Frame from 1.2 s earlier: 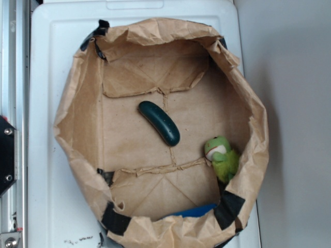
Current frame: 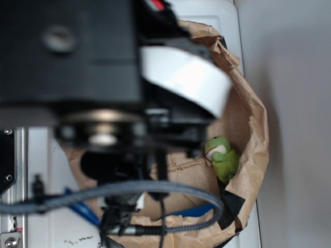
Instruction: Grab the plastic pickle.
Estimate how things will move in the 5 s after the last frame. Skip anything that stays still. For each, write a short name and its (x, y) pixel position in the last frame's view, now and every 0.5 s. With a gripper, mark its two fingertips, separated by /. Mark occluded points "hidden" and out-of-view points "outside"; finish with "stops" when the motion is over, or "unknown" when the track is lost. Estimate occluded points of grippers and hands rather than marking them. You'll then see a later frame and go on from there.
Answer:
black robot gripper: (124, 191)/(178, 145) (107, 148)/(154, 110) (89, 104)/(130, 75) (89, 107)/(131, 78) (105, 119)/(146, 92) (153, 144)/(193, 118) (186, 135)/(224, 110) (153, 127)/(193, 102) (127, 131)/(168, 107) (114, 141)/(154, 118) (117, 143)/(157, 121)

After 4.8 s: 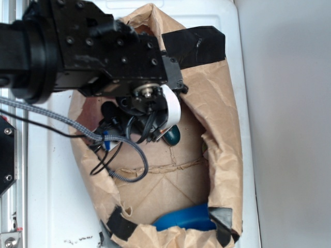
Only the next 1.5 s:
black robot gripper: (113, 144)/(154, 122) (122, 141)/(162, 119) (132, 139)/(170, 116) (140, 137)/(177, 114)

